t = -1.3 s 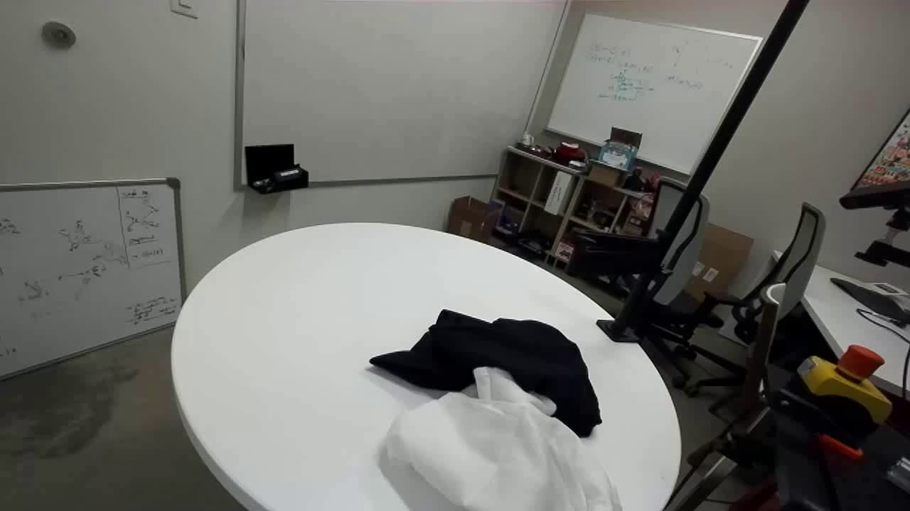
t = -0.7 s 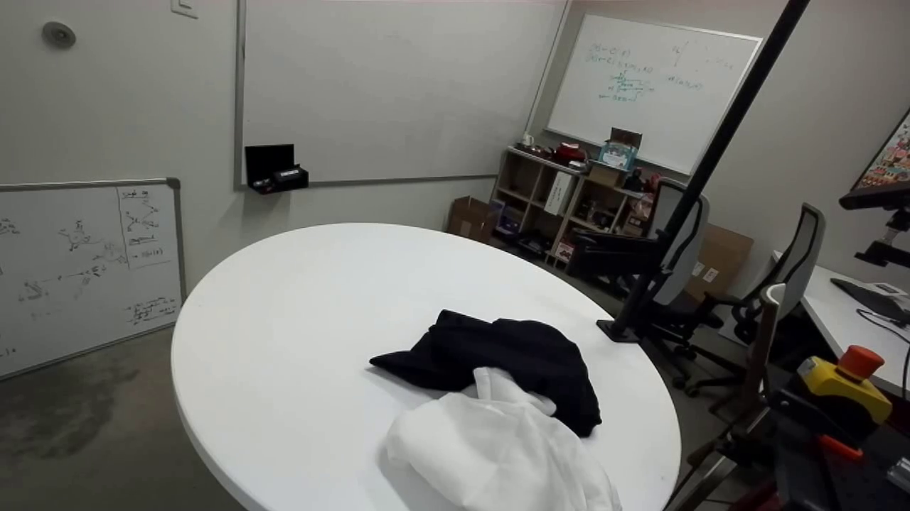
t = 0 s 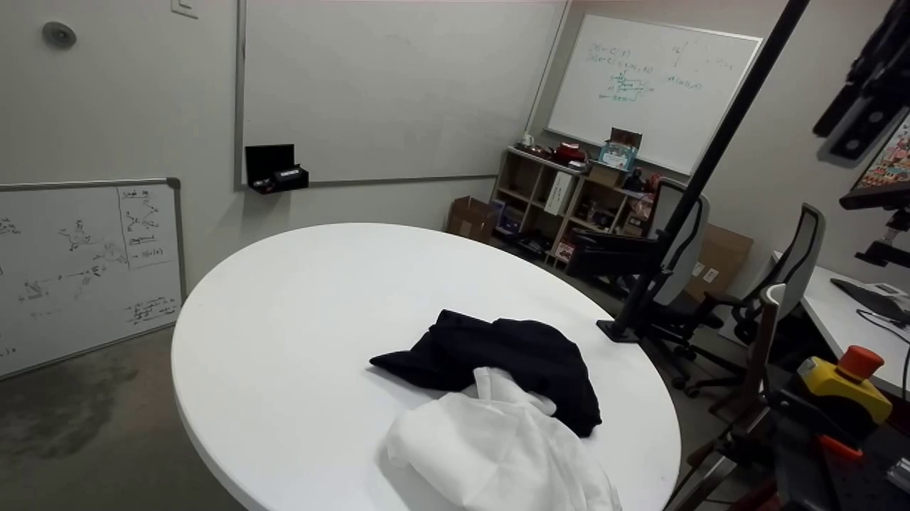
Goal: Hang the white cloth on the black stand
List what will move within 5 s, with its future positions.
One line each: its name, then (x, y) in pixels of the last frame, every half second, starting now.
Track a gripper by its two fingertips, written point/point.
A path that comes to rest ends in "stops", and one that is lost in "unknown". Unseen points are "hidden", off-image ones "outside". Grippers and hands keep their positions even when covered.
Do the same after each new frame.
gripper: (821, 136)/(826, 161) (736, 192)/(712, 238) (721, 199)/(694, 244) (691, 232)/(661, 286) (636, 277)/(604, 337) (561, 329)/(538, 387) (530, 380)/(513, 440) (522, 402)/(505, 466) (541, 397)/(525, 459) (539, 411)/(530, 447) (536, 427)/(535, 428)

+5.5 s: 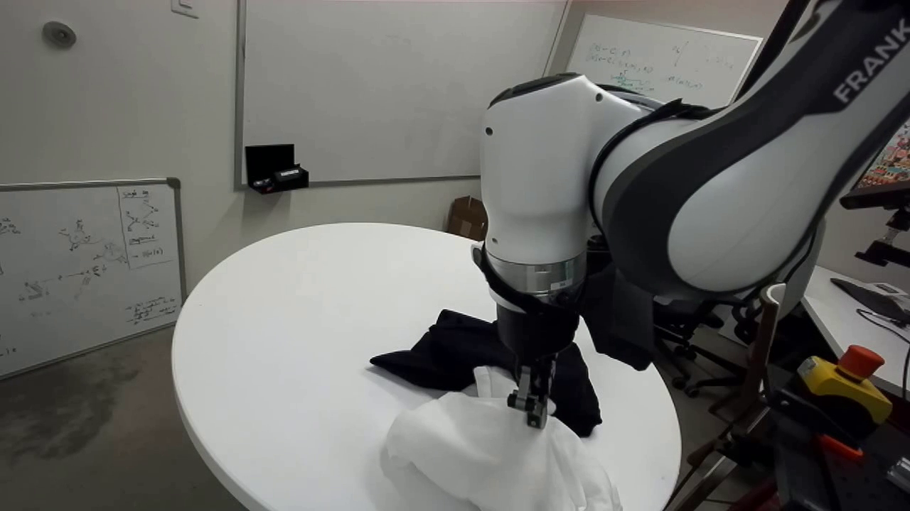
white cloth with blue stripes: (499, 453) (513, 431) (526, 409) (567, 385) (635, 351) (702, 306) (723, 262) (721, 227) (685, 218) (673, 228) (662, 238)
gripper: (535, 423)/(535, 424) (523, 381)/(523, 381) (568, 313)/(568, 313) (645, 245)/(645, 245) (721, 165)/(720, 165) (797, 142)/(797, 142) (841, 111)/(840, 111) (810, 70)/(810, 70) (761, 79)/(760, 80) (734, 111)/(734, 111) (707, 125)/(706, 125)

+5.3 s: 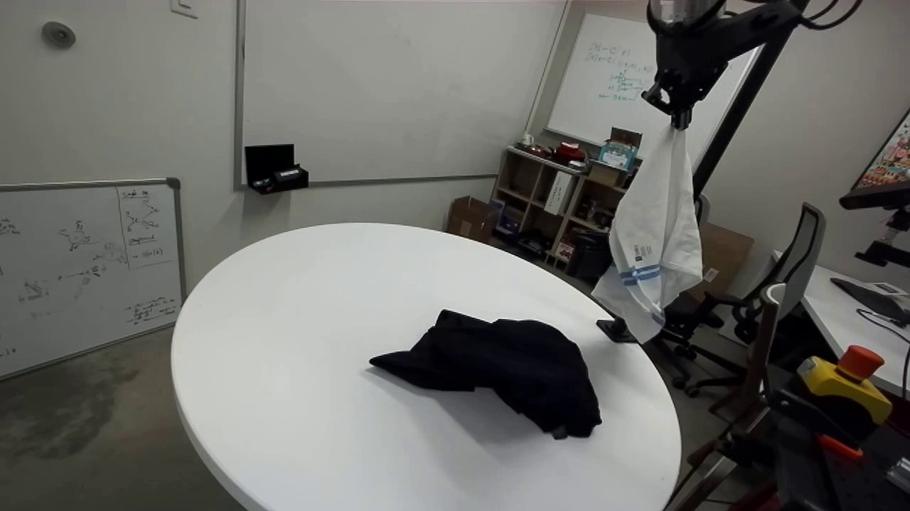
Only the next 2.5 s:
white cloth with blue stripes: (654, 244) (641, 240) (630, 236) (629, 235) (627, 241) (620, 267)
gripper: (680, 125)/(680, 125) (647, 121)/(646, 121) (630, 130)/(629, 130) (634, 135)/(633, 135) (630, 115)/(629, 115) (639, 93)/(624, 104)

